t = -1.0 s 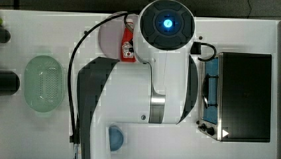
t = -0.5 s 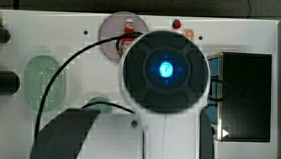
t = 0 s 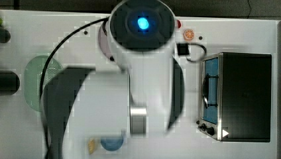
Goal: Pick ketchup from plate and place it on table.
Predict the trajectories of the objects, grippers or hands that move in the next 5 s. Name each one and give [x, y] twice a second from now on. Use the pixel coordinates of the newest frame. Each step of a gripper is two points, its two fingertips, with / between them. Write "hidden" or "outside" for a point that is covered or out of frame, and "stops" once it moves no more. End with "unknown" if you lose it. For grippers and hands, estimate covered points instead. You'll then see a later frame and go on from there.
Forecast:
red ketchup bottle: hidden hidden hidden hidden hidden [126, 37] [131, 31] [151, 34] [161, 71] [157, 83] [154, 84]
robot gripper: [115, 50]/[152, 55] [115, 35]/[144, 38] [115, 39]/[141, 41] [115, 42]/[138, 43] [118, 41]/[135, 43] [120, 41]/[133, 43] [124, 35]/[138, 38] [143, 37]/[158, 41] [152, 72]/[166, 77] [149, 84]/[163, 89] [145, 85]/[163, 92]

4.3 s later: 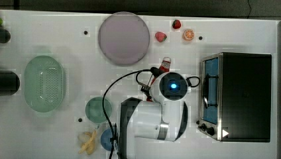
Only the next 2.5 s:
red ketchup bottle: [159, 82] [155, 84] [152, 85] [150, 87] stops
robot gripper: [151, 84]/[163, 88] [146, 85]/[163, 91] [142, 86]/[162, 93] [137, 87]/[162, 95] [135, 83]/[164, 92] [132, 79]/[167, 89]

